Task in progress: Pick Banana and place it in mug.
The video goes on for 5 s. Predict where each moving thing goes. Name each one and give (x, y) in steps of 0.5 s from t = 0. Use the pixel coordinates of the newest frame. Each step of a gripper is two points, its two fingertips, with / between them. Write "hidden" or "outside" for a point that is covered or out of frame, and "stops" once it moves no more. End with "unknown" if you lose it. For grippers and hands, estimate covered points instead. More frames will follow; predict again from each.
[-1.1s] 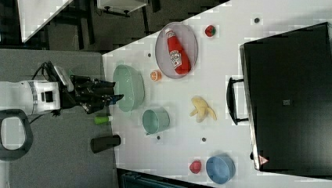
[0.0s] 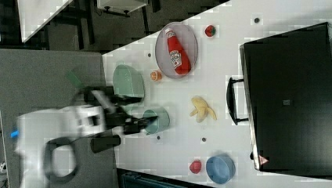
yellow peeled banana toy: (202, 109) (202, 109) (202, 110) (203, 112) (199, 115) (187, 119) (175, 123) (128, 125) (116, 129) (116, 131) (131, 129)
black robot gripper: (143, 99)/(158, 118) (179, 113)/(193, 121) (193, 110)/(203, 112) (201, 110)/(209, 111) (202, 111)/(209, 112) (191, 116)/(197, 117) (179, 121)/(185, 122) (131, 122)/(137, 121) (119, 126)/(124, 126) (118, 128)/(122, 129) (132, 126)/(136, 128)

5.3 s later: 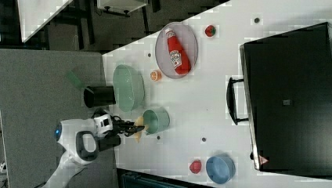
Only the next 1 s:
yellow peeled banana toy: (140, 128) (148, 124) (155, 121)
black robot gripper: (140, 125)/(144, 127) (135, 121)/(143, 127) (131, 119)/(143, 127)

